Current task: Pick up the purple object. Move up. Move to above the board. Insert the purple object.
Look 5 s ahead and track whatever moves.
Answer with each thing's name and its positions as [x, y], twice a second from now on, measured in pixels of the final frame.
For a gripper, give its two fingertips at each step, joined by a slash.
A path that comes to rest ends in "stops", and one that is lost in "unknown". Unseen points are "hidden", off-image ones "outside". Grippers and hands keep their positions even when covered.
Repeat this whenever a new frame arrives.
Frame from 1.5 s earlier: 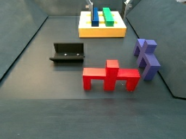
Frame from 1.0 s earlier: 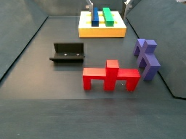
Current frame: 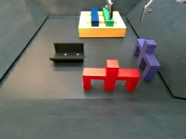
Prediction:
gripper: [111, 18]/[139, 21] [114, 17]/[138, 24] [120, 21]/[138, 30] [133, 30]/[143, 42] [144, 36]/[151, 48] [145, 40]/[152, 53] [147, 42]/[153, 55] [144, 40]/[150, 53] [145, 42]/[151, 55] [146, 45]/[149, 51] [146, 45]/[149, 50]

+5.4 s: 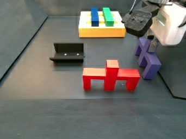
purple three-legged block: [148, 58] [151, 51] [159, 33] [171, 4] hidden hidden hidden hidden hidden hidden hidden
gripper: [147, 44]/[150, 50] [147, 44]/[150, 50] [153, 27]/[157, 32] outside outside outside outside outside outside outside outside

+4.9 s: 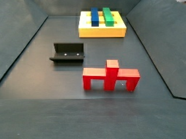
purple three-legged block: hidden [101, 0] [101, 0] [101, 2] [101, 4] [101, 5] [101, 6] [101, 7] [100, 8] [100, 9] [101, 11]
gripper: outside outside outside outside outside outside outside [97, 1]/[104, 0] [97, 2]/[103, 1] [96, 2]/[103, 1] [96, 5]/[103, 5]

